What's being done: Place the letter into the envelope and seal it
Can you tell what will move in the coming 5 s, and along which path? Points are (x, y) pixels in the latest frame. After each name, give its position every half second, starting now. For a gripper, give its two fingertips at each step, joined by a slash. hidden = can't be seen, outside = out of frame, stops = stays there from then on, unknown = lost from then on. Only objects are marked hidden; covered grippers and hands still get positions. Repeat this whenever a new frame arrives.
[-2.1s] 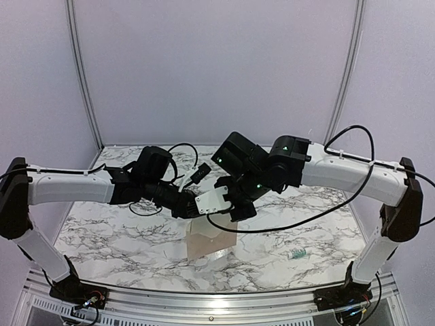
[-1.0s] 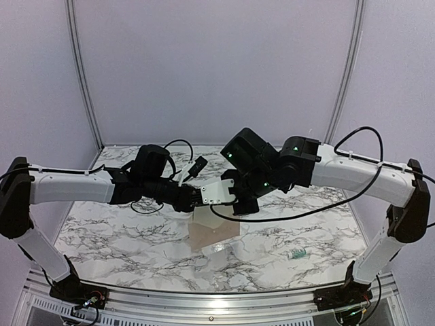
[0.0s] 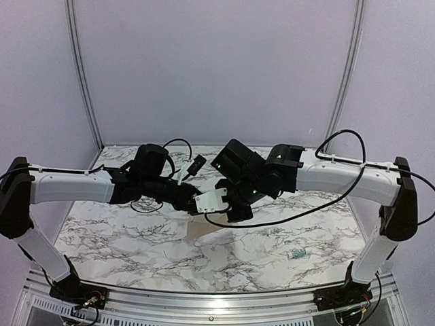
pink envelope: (207, 219) (201, 215) (206, 225) (207, 231) (204, 231) (201, 230) (197, 230) (195, 231) stops
cream folded letter: (207, 217) hidden (205, 223) (207, 229) (203, 228) (200, 228) (197, 227) (195, 229) stops
robot's left gripper: (211, 204)/(211, 204) (212, 206)/(212, 206) (207, 210)/(207, 210) (207, 212)/(207, 212) (203, 216)/(203, 216) (202, 214)/(202, 214) (200, 214)/(200, 214) (196, 215)/(196, 215) stops
robot's right gripper: (218, 210)/(218, 210) (214, 217)/(214, 217) (214, 212)/(214, 212) (213, 213)/(213, 213) (209, 220)/(209, 220) (206, 219)/(206, 219) (205, 218)/(205, 218) (203, 219)/(203, 219) (201, 222)/(201, 222) (209, 220)/(207, 211) (208, 221)/(206, 216)

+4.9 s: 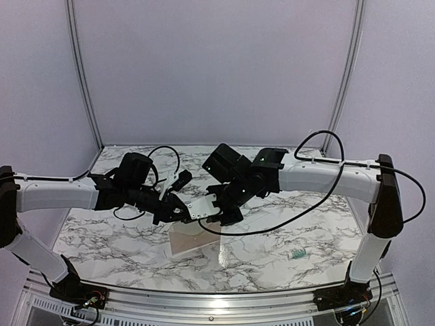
pink envelope: (194, 233) (195, 233) (196, 234) (195, 233) (195, 233) (195, 232) (195, 232) (194, 231) (193, 230) (194, 227) (197, 207)
cream folded letter: (194, 232) (194, 232) (195, 233) (195, 233) (195, 233) (195, 234) (195, 234) (194, 234) (193, 233) (195, 230) (198, 211)
robot's left gripper: (193, 217)/(193, 217) (194, 218)/(194, 218) (193, 218)/(193, 218) (193, 218)/(193, 218) (193, 218)/(193, 218) (193, 217)/(193, 217) (193, 217)/(193, 217) (193, 217)/(193, 217) (192, 216)/(192, 216) (192, 215)/(192, 215) (194, 196)/(194, 196)
robot's right gripper: (208, 221)/(206, 215) (206, 217)/(206, 216) (205, 216)/(205, 216) (206, 219)/(206, 219) (203, 221)/(203, 221) (204, 223)/(204, 223) (204, 227)/(204, 227) (203, 227)/(203, 227) (203, 225)/(203, 225) (219, 202)/(217, 186) (254, 199)/(255, 183)

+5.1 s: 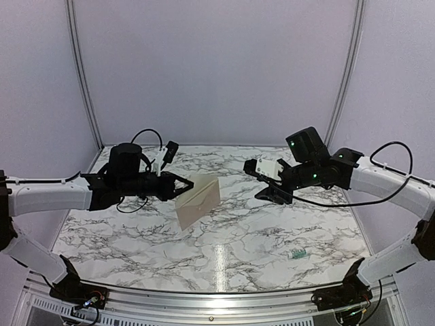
pink envelope: (198, 200) (197, 213) (198, 226) (200, 231) stops
cream folded letter: (198, 203) (198, 216) (200, 227) (204, 231) stops
green and white glue stick: (298, 254) (298, 254) (298, 254) (298, 254) (298, 254) (298, 253) (298, 251) (295, 240) hidden hidden hidden
robot's left gripper: (192, 186)/(192, 186) (188, 206)/(188, 206) (178, 218)/(179, 217) (179, 225)/(185, 221) (166, 203)/(186, 202) (195, 200)/(215, 207) (207, 206)/(224, 215) (213, 197)/(228, 203) (232, 223)/(242, 221) (238, 231)/(246, 227) (244, 232)/(247, 230)
robot's right gripper: (256, 196)/(259, 180) (254, 197)/(259, 183) (253, 203)/(258, 190) (254, 207)/(259, 194) (282, 213)/(283, 200) (308, 251)/(306, 237) (307, 255)/(305, 246) (299, 239)/(298, 235) (262, 235)/(260, 231) (257, 229)/(255, 225) (254, 229)/(252, 225)

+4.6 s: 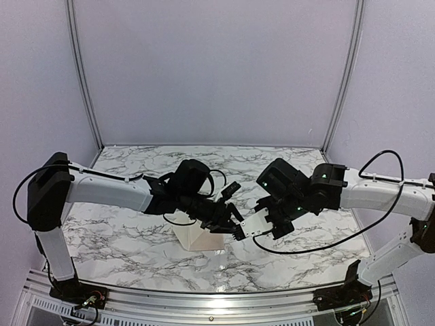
green and white glue stick: hidden hidden hidden (235, 215) (226, 221) (224, 222) (225, 221) (226, 221) (227, 219) (223, 225) (218, 229)
translucent glue cap: hidden hidden hidden (244, 208) (237, 213) (236, 213) (236, 213) (236, 213) (238, 211) (258, 209) (275, 210)
robot's left gripper: (239, 231)/(247, 228) (244, 232)/(247, 231) (246, 235)/(249, 234) (242, 229)/(244, 228) (227, 222)/(229, 225) (228, 222)/(230, 226) (228, 222)/(230, 226) (228, 222)/(230, 226) (228, 223)/(231, 227) (227, 228)/(229, 232) (221, 227)/(224, 231)
robot's right gripper: (256, 229)/(254, 224) (254, 229)/(252, 225) (254, 228)/(251, 223) (264, 192)/(264, 169) (264, 182)/(265, 173) (250, 205)/(246, 198) (244, 211)/(240, 205) (238, 214)/(236, 210) (239, 213)/(238, 211) (258, 187)/(257, 185) (280, 214)/(281, 211)

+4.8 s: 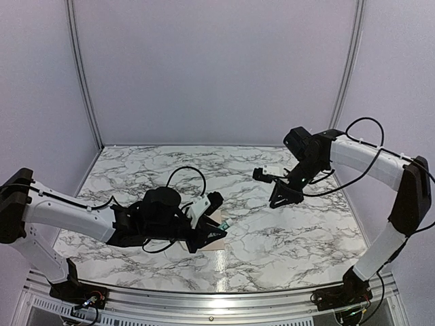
green and white glue stick: (220, 230) (216, 228) (213, 226) (212, 223) (215, 197) (223, 185) (224, 185) (225, 185) (227, 184) (226, 190) (225, 191)
translucent glue cap: (273, 207) (277, 213) (281, 220) stops
robot's left gripper: (222, 230)/(225, 234) (219, 225)/(222, 229) (216, 225)/(219, 229) (216, 225)/(219, 229) (219, 198)/(222, 201) (227, 185)/(230, 187) (230, 184)/(233, 186) (231, 183)/(234, 186) (226, 187)/(237, 195) (228, 192)/(236, 199) (224, 190)/(233, 196)
robot's right gripper: (272, 205)/(272, 203) (285, 214)/(286, 212) (283, 218)/(284, 216) (282, 222)/(284, 213) (267, 189)/(271, 180) (249, 165)/(247, 156) (232, 172)/(228, 164) (224, 173)/(223, 172) (224, 179)/(223, 177) (225, 188)/(224, 187) (224, 190)/(224, 188)

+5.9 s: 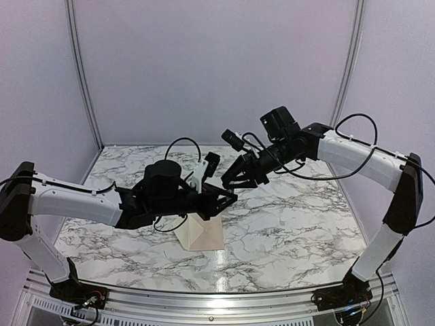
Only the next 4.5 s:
green and white glue stick: (230, 191) (225, 174) (221, 154) (217, 139) (219, 140) (220, 139) (228, 137) (222, 135) (211, 129) (211, 130)
robot's left gripper: (232, 195)/(235, 197) (206, 140)/(209, 140) (217, 143)/(221, 142) (222, 141)/(225, 140) (222, 140)/(226, 140) (223, 141)/(227, 140) (233, 137)/(235, 137) (224, 133)/(226, 133) (214, 130)/(217, 129) (215, 130)/(217, 129)
robot's right gripper: (224, 185)/(223, 180) (250, 147)/(255, 137) (223, 170)/(228, 156) (222, 166)/(228, 151) (221, 161)/(227, 150) (221, 160)/(224, 155) (230, 160)/(229, 158) (233, 172)/(234, 165) (225, 151)/(233, 138) (218, 151)/(225, 140)

